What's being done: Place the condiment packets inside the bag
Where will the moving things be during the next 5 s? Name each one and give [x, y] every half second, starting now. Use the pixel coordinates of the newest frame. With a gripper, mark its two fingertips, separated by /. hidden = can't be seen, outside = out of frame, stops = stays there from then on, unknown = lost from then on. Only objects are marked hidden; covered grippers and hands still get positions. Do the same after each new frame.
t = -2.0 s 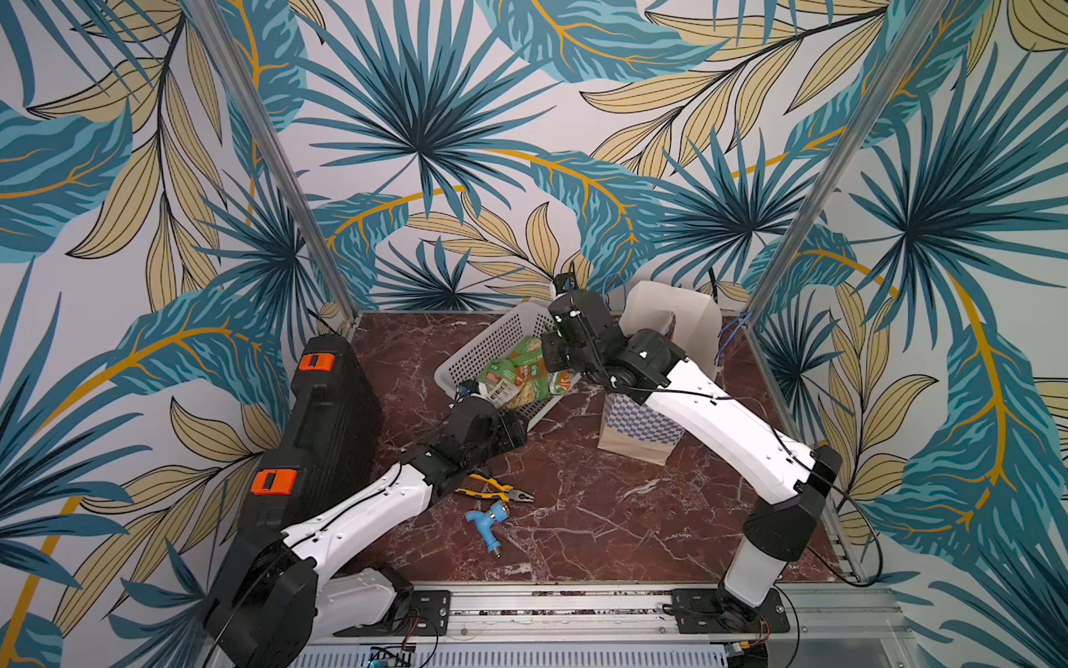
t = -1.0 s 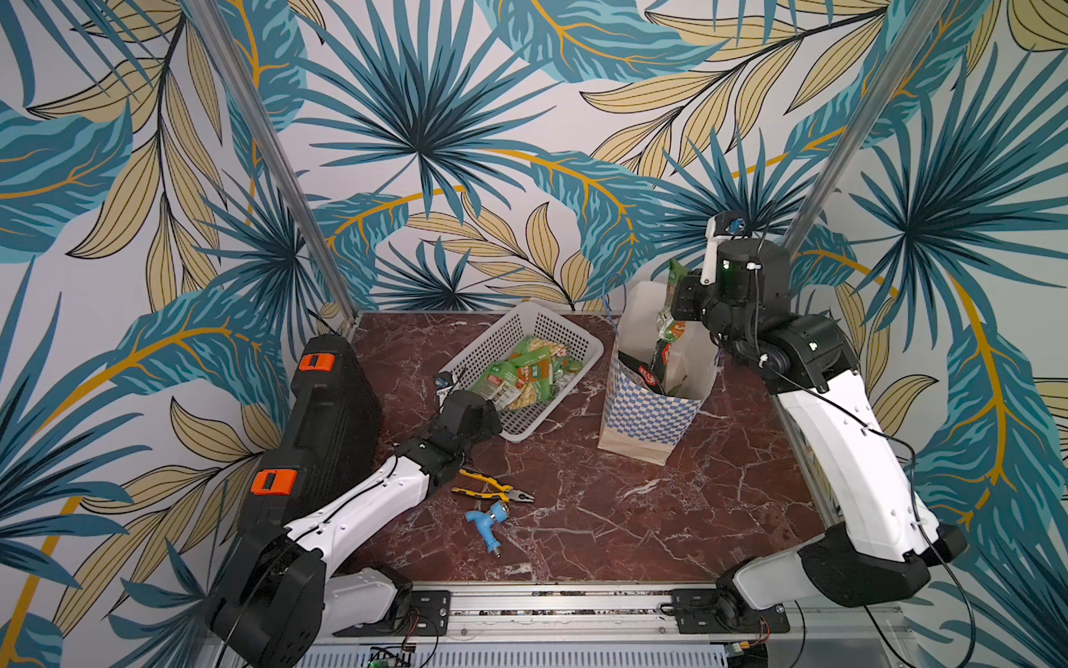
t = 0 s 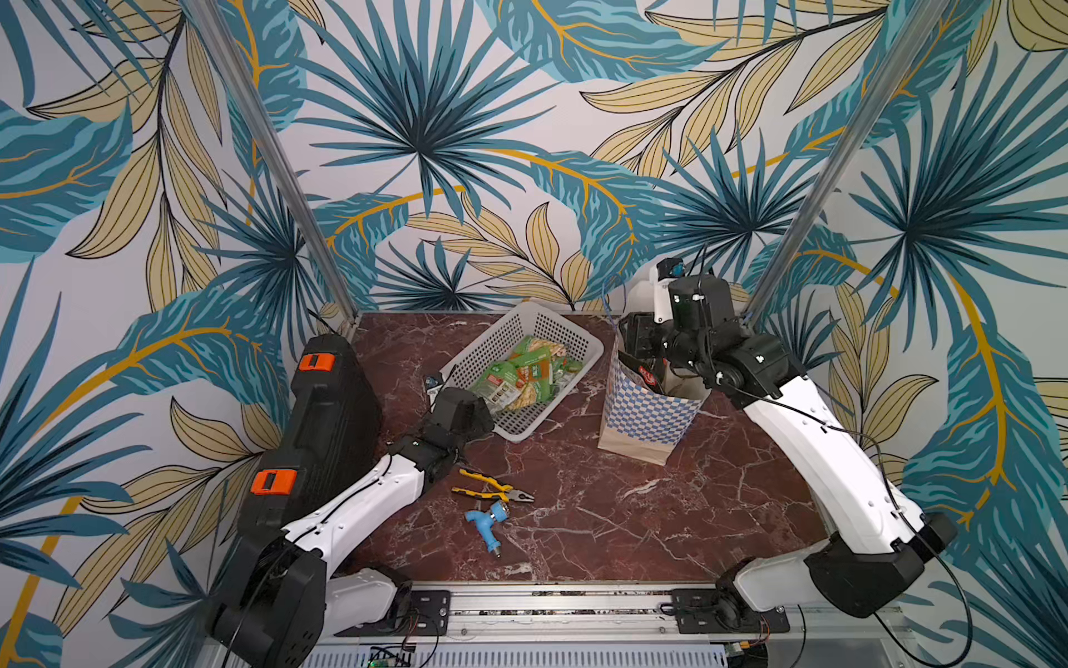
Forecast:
white plastic basket: [522, 371] [521, 371] [522, 374] [527, 391] stops
green and white condiment packet: [507, 384] [504, 386] [502, 392] [505, 414] [505, 419] [507, 420] [510, 418] [520, 398] [564, 343] [626, 322] [657, 331]
green and yellow condiment packet: [529, 386] hidden hidden hidden [534, 412] stops
light green condiment packet: [559, 367] hidden hidden [559, 384] hidden hidden hidden [557, 392] stops
left gripper: [489, 409]/[492, 424] [478, 407]/[481, 422] [469, 406]/[472, 421] [469, 406]/[473, 421] [472, 406]/[476, 422] [475, 406]/[478, 423] [475, 405]/[478, 422] [473, 402]/[478, 419] [475, 396]/[482, 417] [501, 400]/[504, 427] [531, 409]/[529, 438]
right gripper: [622, 324]/[629, 356] [558, 366]/[566, 392] [506, 410]/[516, 432] [508, 455]/[520, 477] [507, 418]/[520, 441] [508, 392]/[518, 411] [512, 394]/[520, 407] [528, 380]/[533, 390] [580, 349]/[582, 359] [634, 339]/[636, 349] [647, 341]/[649, 351]

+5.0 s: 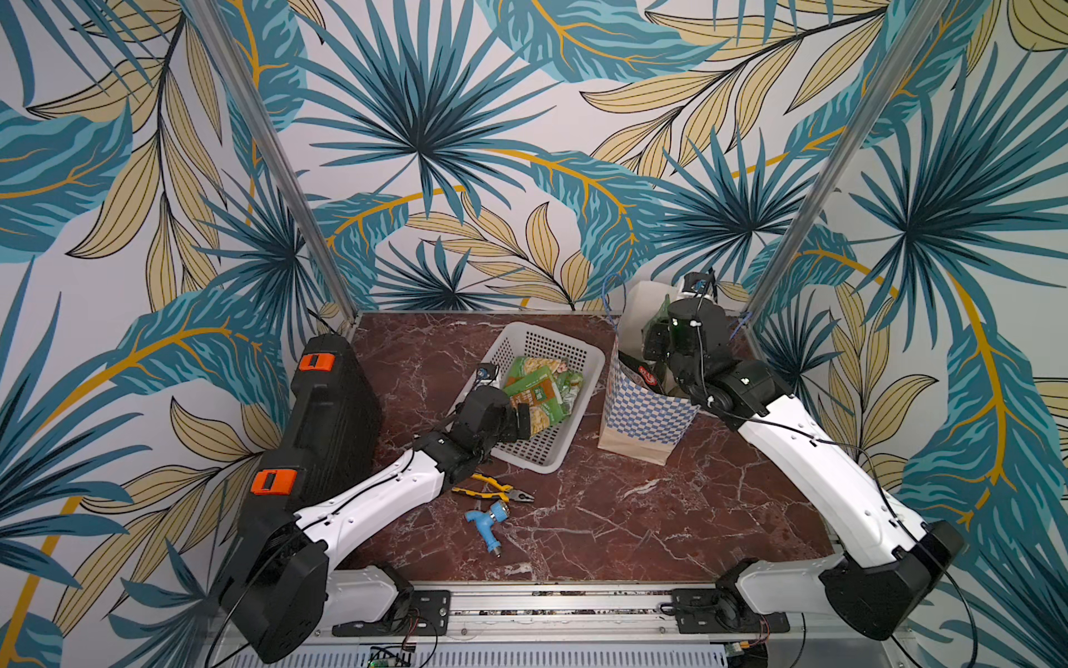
green and yellow condiment packet: [532, 407] [531, 412] [529, 419] [522, 424] [524, 415] [527, 422] [526, 427] stops
left gripper: [531, 409]/[529, 438] [553, 404]/[550, 434] [577, 394]/[572, 424] [567, 404]/[556, 431] [559, 399]/[550, 420] [556, 392]/[549, 413] [562, 396]/[554, 422] stops
right gripper: [647, 341]/[649, 351] [641, 353]/[643, 381] [637, 379]/[643, 411] [631, 387]/[641, 419] [632, 389]/[643, 422] [634, 392]/[647, 427] stops

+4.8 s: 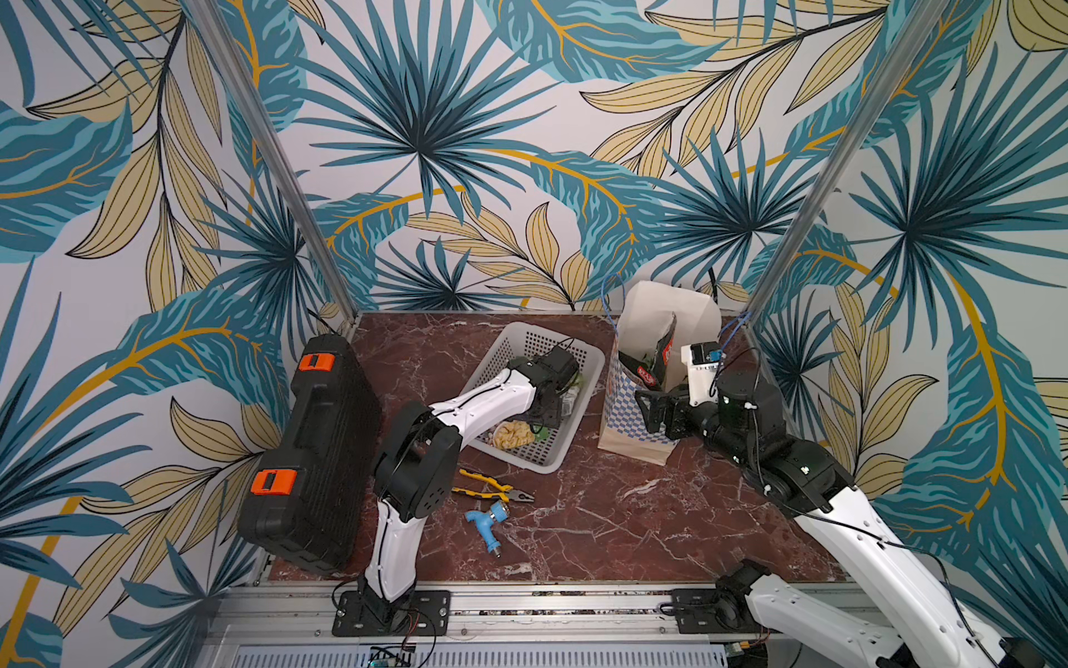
green and yellow condiment packet: [519, 429] [518, 427] [517, 421] [524, 406] hidden [654, 356] [652, 355] [650, 354] hidden [649, 354] [649, 354]
left gripper: [562, 404]/[554, 428] [560, 397]/[552, 418] [555, 393]/[547, 407] [558, 383]/[553, 393] [596, 358]/[593, 366] [650, 344]/[645, 353] [655, 346]/[646, 365] [628, 358]/[614, 393] [545, 381]/[541, 415] [508, 396]/[510, 428] [490, 402]/[492, 427]
right gripper: [636, 392]/[649, 429] [636, 392]/[649, 429] [636, 393]/[649, 430] [643, 394]/[654, 433] [674, 393]/[678, 435] [688, 390]/[688, 431] [680, 391]/[682, 431] [656, 395]/[666, 435] [592, 397]/[610, 436] [536, 391]/[551, 420] [500, 383]/[514, 406]

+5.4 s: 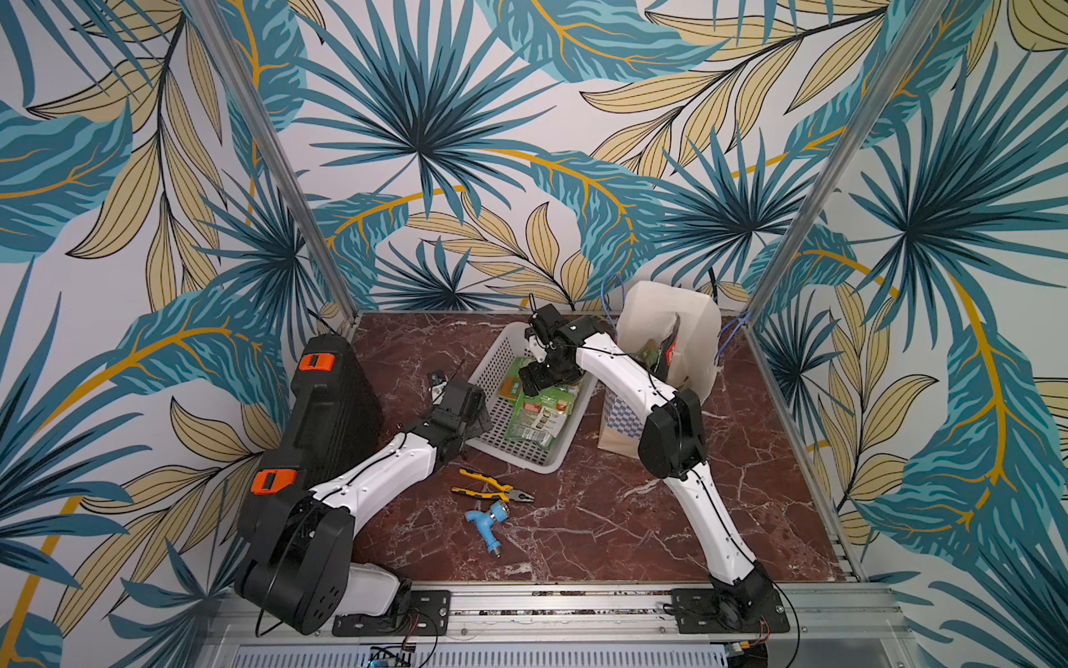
green and white condiment packet: [539, 419] [530, 428] [527, 430] [527, 418] [531, 360] [563, 342] [609, 344] [655, 345] hidden hidden hidden
green and yellow condiment packet: [529, 381] [526, 387] [526, 389] [526, 390] [527, 393] [529, 392] [532, 389] [535, 386] [538, 392] [540, 400] [541, 402]
left gripper: [484, 409]/[489, 426] [485, 410]/[490, 426] [487, 411]/[491, 426] [489, 409]/[493, 426] [490, 400]/[495, 426] [505, 402]/[508, 431] [526, 409]/[525, 438] [548, 417]/[543, 445] [558, 411]/[552, 435] [566, 403]/[558, 423] [567, 401]/[559, 417]
right gripper: [519, 374]/[527, 396] [514, 392]/[521, 412] [515, 397]/[523, 414] [524, 390]/[532, 403] [546, 353]/[552, 365] [577, 334]/[581, 348] [611, 323]/[614, 342] [645, 312]/[647, 336] [649, 332]/[654, 359] [649, 357]/[658, 385] [649, 374]/[662, 407]

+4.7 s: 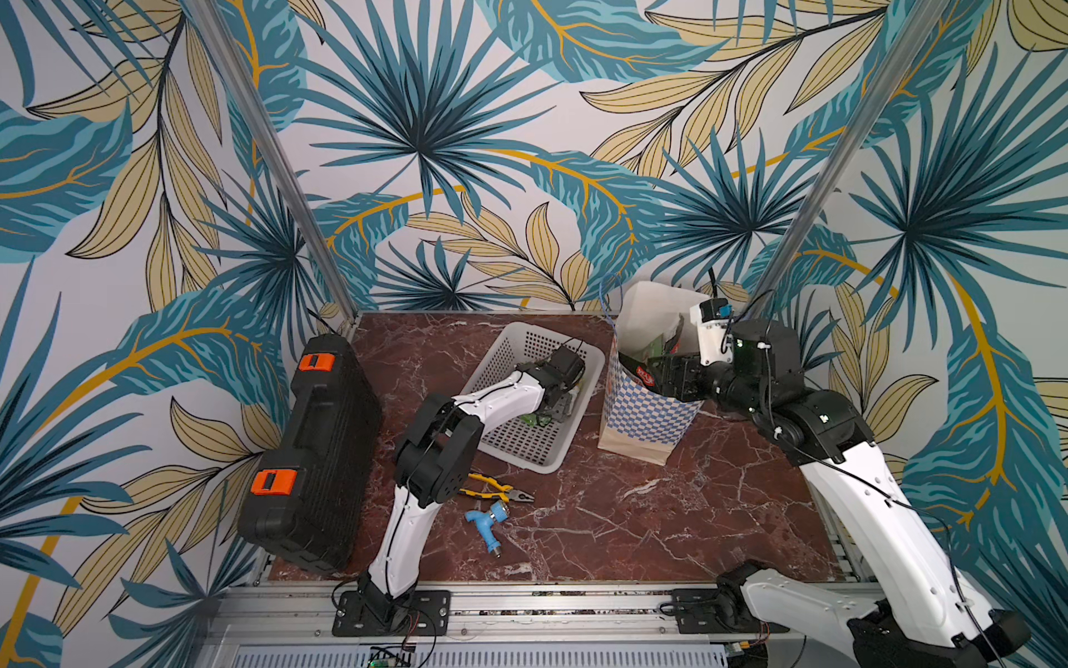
green and yellow condiment packet: [541, 402] [539, 401] [532, 397] [522, 394] [519, 392] [534, 374] [561, 311] [639, 301] [656, 346] [649, 357] [649, 357]
light green condiment packet: [554, 397] [552, 397] [547, 397] [539, 397] [539, 397] [539, 397] [539, 397] [539, 397] [539, 397] [539, 397] [529, 391]
left gripper: [569, 401]/[561, 419] [564, 397]/[555, 414] [552, 386]/[544, 402] [544, 384]/[537, 397] [534, 382]/[529, 392] [545, 373]/[540, 384] [554, 342]/[552, 352] [632, 324]/[629, 334] [659, 342]/[651, 357] [601, 336]/[596, 379] [511, 389]/[512, 424]
right gripper: [649, 366]/[659, 394] [649, 375]/[662, 408] [649, 379]/[661, 411] [646, 381]/[657, 412] [643, 381]/[656, 414] [638, 392]/[656, 427] [656, 397]/[674, 438] [684, 391]/[691, 431] [671, 396]/[681, 434] [632, 399]/[656, 439] [561, 404]/[586, 438]

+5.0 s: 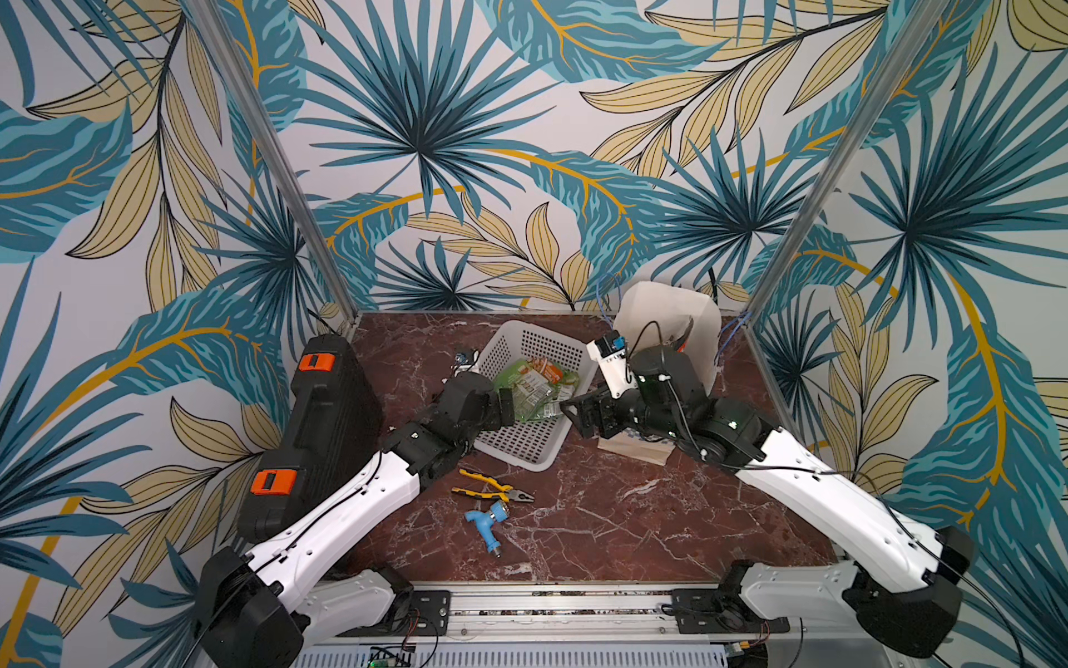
light green condiment packet: [529, 391] [526, 391] [526, 391] [523, 392] [513, 397] [501, 403] [502, 389] [541, 337] [624, 297] [664, 315] [643, 354]
left gripper: [511, 389]/[512, 424] [484, 406]/[489, 426] [471, 414]/[474, 429] [471, 414]/[475, 429] [474, 414]/[479, 429] [477, 414]/[482, 429] [477, 413]/[482, 429] [475, 410]/[481, 428] [483, 414]/[491, 436] [505, 412]/[511, 438] [519, 397]/[521, 424]
right gripper: [561, 404]/[586, 438] [507, 392]/[522, 421] [519, 372]/[529, 396] [520, 377]/[529, 399] [516, 386]/[523, 403] [512, 392]/[516, 403] [521, 381]/[524, 391] [567, 346]/[569, 356] [641, 331]/[641, 341] [669, 344]/[667, 358] [656, 354]/[654, 374]

